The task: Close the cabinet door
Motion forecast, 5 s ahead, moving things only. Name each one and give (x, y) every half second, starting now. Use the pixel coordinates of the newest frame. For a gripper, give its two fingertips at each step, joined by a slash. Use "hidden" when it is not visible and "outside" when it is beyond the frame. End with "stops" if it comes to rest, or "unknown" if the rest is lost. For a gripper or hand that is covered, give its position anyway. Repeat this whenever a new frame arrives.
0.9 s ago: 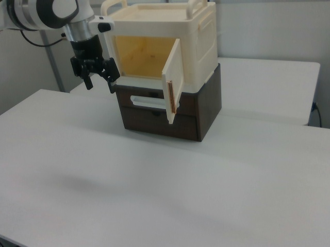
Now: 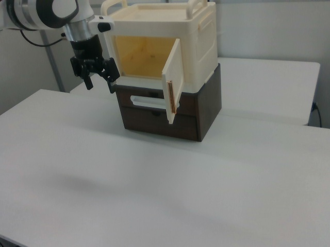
cream cabinet door: (174, 79) (174, 79) (174, 79) (174, 79) (174, 79) (174, 79) (164, 76) (149, 72) (145, 67) (147, 62) (148, 60)
gripper: (114, 92)/(93, 89) (106, 92)/(101, 91) (104, 84)/(104, 84) (105, 56)/(104, 56) (129, 38)/(128, 38) (169, 46)/(168, 46) (186, 67)/(186, 67) (157, 65)/(157, 65) (145, 61)/(145, 61) (145, 56)/(145, 56) (139, 48)/(139, 48)

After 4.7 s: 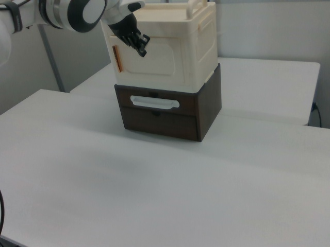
gripper: (144, 55)/(144, 55) (139, 43)/(138, 43) (138, 43)/(138, 43) (138, 44)/(138, 44) (138, 53)/(138, 53) (136, 61)/(136, 61) (138, 54)/(138, 54) (139, 60)/(139, 60) (128, 81)/(128, 81) (107, 88)/(107, 88) (100, 93)/(89, 92)

